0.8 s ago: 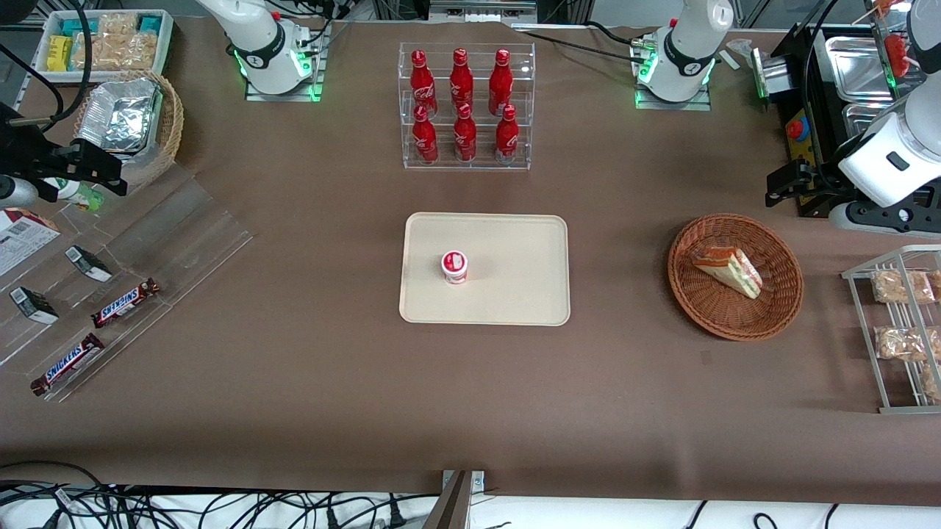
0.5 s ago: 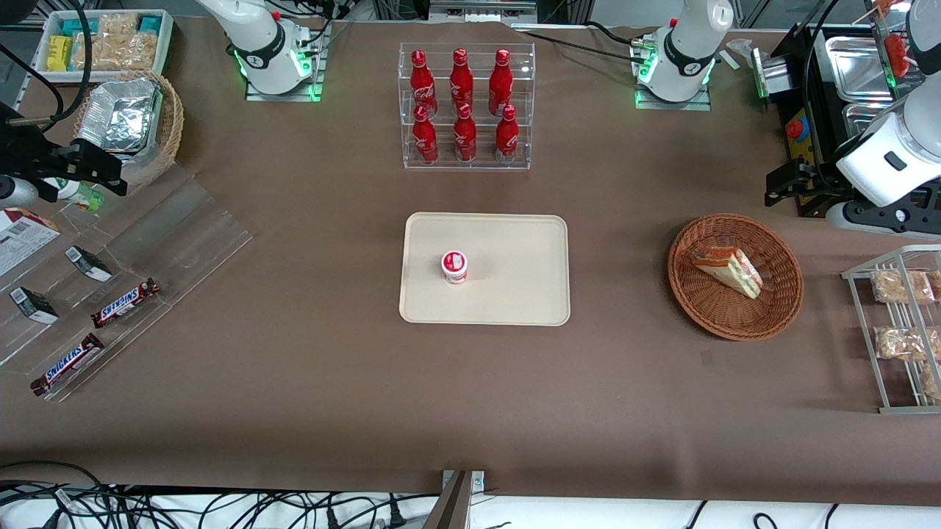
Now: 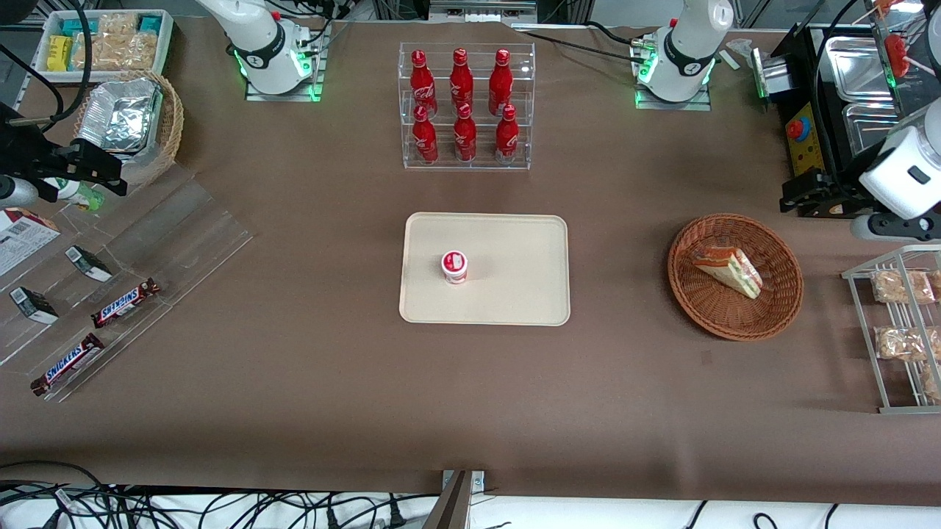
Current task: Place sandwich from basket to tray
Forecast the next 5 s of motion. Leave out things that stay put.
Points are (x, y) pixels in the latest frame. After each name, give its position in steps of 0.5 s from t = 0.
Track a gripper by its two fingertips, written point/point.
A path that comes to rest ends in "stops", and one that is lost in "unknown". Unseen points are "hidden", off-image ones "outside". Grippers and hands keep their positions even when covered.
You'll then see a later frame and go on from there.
wrapped triangular sandwich: (729, 270) (729, 270) (729, 270) (729, 270) (729, 270) (729, 270) (729, 270) (747, 269) (770, 267) (786, 265) (770, 262)
gripper: (783, 207)/(841, 209) (782, 229)/(831, 218) (760, 257)/(797, 232) (745, 268)/(771, 238) (735, 276)/(757, 245) (721, 276)/(741, 245) (719, 271)/(733, 250) (725, 268)/(731, 258) (755, 260)/(760, 254) (786, 254)/(793, 248) (764, 249)/(774, 245)

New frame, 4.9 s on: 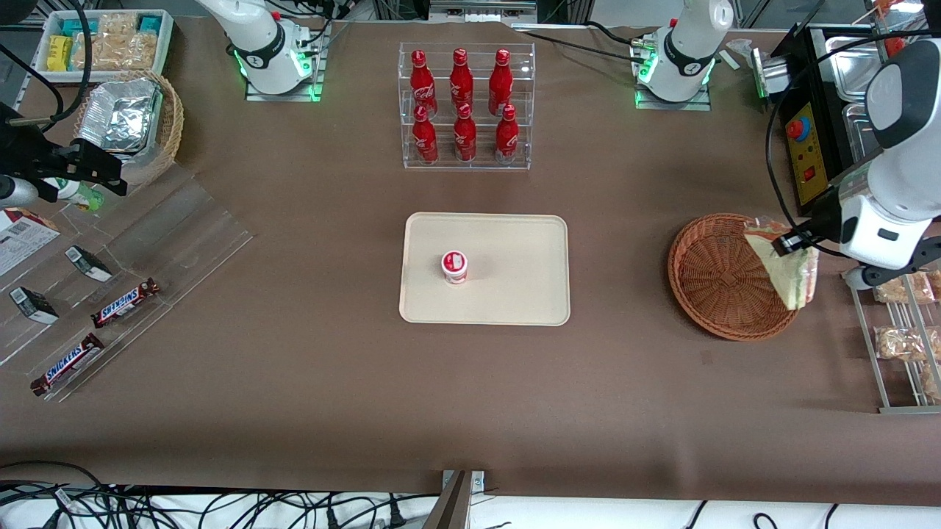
wrapped triangular sandwich: (784, 263) (711, 255) (639, 247) (583, 247) (553, 258) (538, 264) (532, 264) stops
gripper: (776, 250)/(785, 245) (700, 239)/(710, 237) (633, 220)/(643, 219) (574, 220)/(584, 220) (545, 240)/(554, 240) (529, 248)/(538, 248) (527, 250)/(536, 250) (524, 247)/(531, 247) (517, 247)/(540, 247) (515, 257)/(555, 255) (554, 269)/(599, 258)

